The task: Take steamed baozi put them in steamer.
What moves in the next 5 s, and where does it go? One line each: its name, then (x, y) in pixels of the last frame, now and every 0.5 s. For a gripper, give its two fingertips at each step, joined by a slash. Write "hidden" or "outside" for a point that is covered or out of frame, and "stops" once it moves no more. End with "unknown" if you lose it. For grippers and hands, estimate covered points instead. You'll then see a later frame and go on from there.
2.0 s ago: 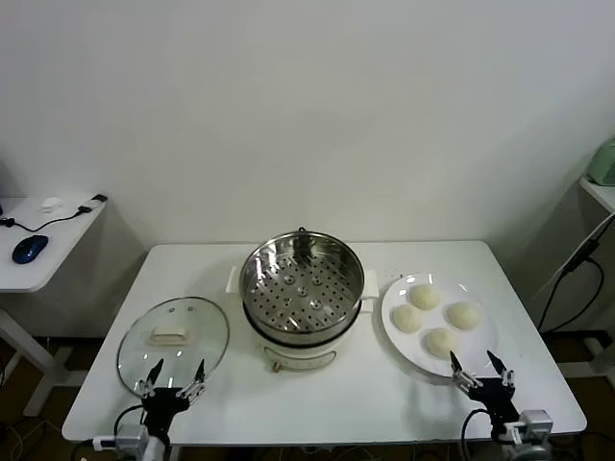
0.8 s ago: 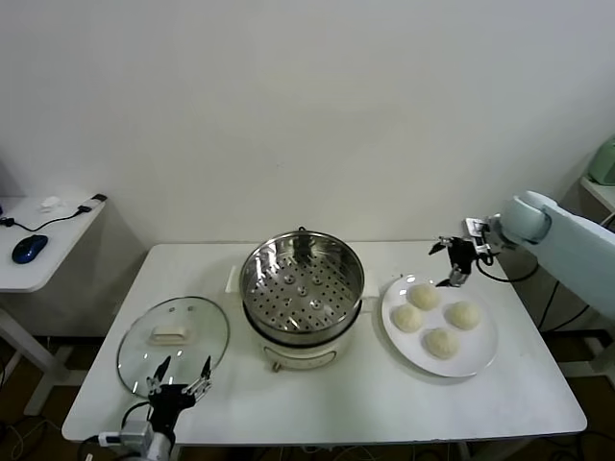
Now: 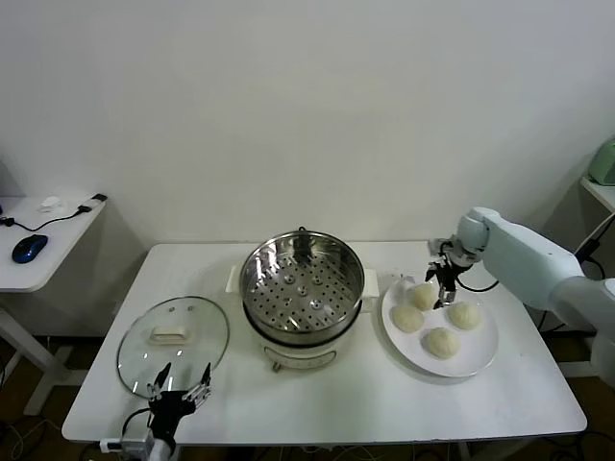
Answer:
white steamed baozi: (425, 296) (422, 295) (407, 270) (348, 220) (311, 257) (303, 266) stops
robot's right gripper: (426, 283)/(432, 311) (424, 284)/(428, 308) (406, 240)/(413, 264) (309, 222)/(335, 243) (293, 261)/(322, 269) (290, 263)/(318, 269) (296, 244)/(329, 255) (400, 229)/(423, 258) (418, 290)/(428, 322) (411, 303)/(417, 334) (407, 302)/(411, 327)

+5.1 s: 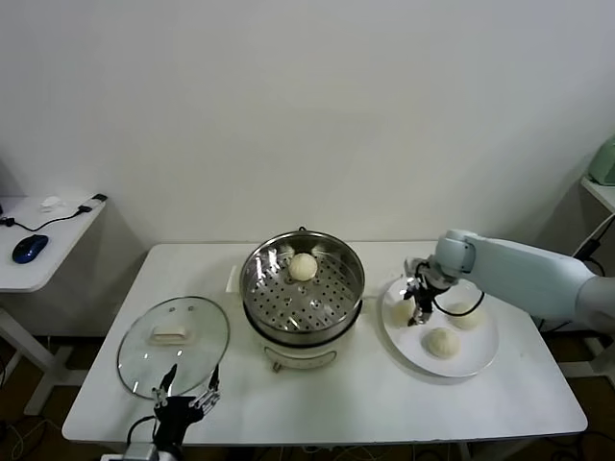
white steamed baozi: (405, 313) (361, 306) (317, 298) (273, 291) stops
white steamed baozi: (442, 343) (442, 343) (442, 343) (442, 343) (442, 343) (442, 343) (442, 343) (442, 343) (426, 307) (407, 262) (339, 260)
robot's right gripper: (407, 294)/(411, 318) (361, 224)/(366, 250) (288, 255)/(292, 283) (274, 279)/(276, 306) (282, 259)/(288, 292) (401, 250)/(413, 283) (442, 308)/(451, 342) (447, 325)/(452, 359) (445, 327)/(449, 353) (408, 248)/(419, 274) (318, 258)/(346, 274)

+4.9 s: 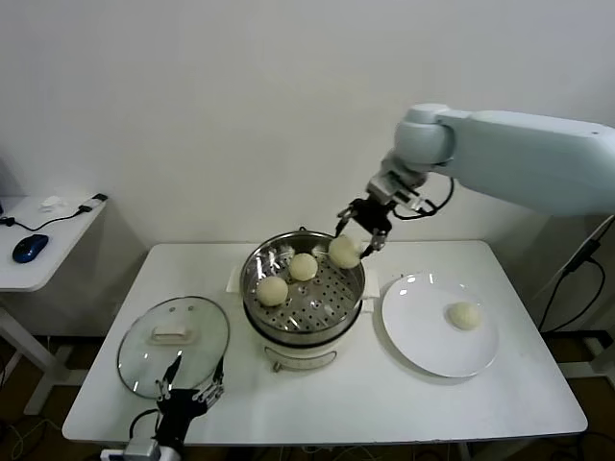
white steamed baozi: (345, 252) (314, 296) (299, 315) stops
white steamed baozi: (464, 315) (464, 315) (464, 315) (464, 315) (464, 315) (464, 315) (462, 314) (457, 290) (392, 250) (345, 254) (332, 284)
robot's right gripper: (329, 246)/(355, 265) (293, 299)/(322, 307) (280, 305)/(317, 313) (352, 238)/(382, 262) (459, 267)/(474, 299) (471, 294)/(479, 325) (465, 300)/(471, 328) (463, 287)/(469, 312) (388, 212)/(394, 239) (340, 253)/(343, 280) (334, 270)/(337, 297)

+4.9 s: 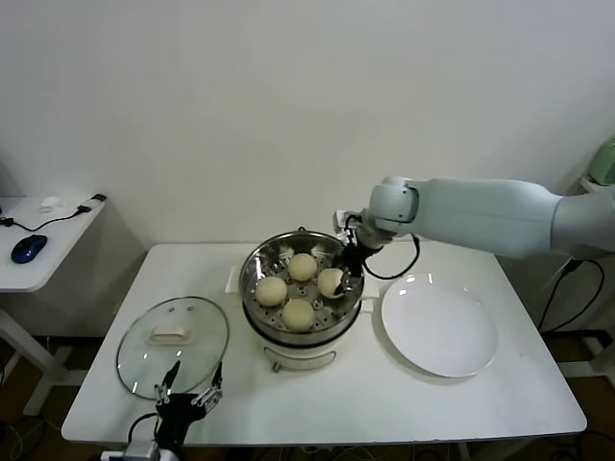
glass lid with white handle: (173, 347) (173, 347) (173, 347) (173, 347) (173, 347) (173, 347) (173, 347) (173, 346) (171, 345) (152, 326) (176, 308)
robot's left gripper: (180, 361)/(220, 362) (178, 361)/(219, 361) (174, 349)/(216, 350) (166, 329)/(208, 332) (146, 324)/(189, 333) (143, 327)/(167, 343) (157, 320)/(169, 337) (159, 316)/(166, 331) (165, 322)/(167, 326) (150, 312)/(151, 313) (132, 265)/(134, 267)
robot's right gripper: (335, 270)/(338, 296) (332, 258)/(335, 290) (359, 181)/(346, 210) (431, 199)/(404, 219) (480, 290)/(447, 296) (484, 335)/(449, 336) (484, 348)/(448, 347) (481, 347)/(445, 346) stops

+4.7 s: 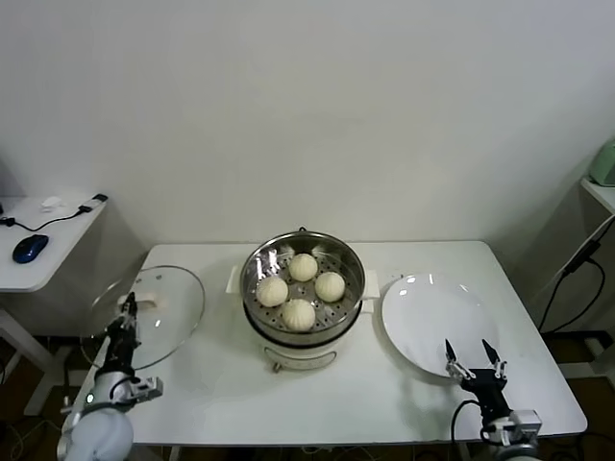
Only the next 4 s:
glass lid with white handle: (143, 317) (198, 302) (253, 287) (281, 281) (290, 281) (300, 281) stops
robot's left gripper: (134, 294)/(135, 296) (152, 255)/(153, 257) (236, 250)/(237, 252) (293, 250)/(293, 252) (297, 250)/(298, 252) (297, 253)/(297, 256) (296, 246)/(300, 265) (253, 235)/(279, 261) (167, 279)/(210, 290)

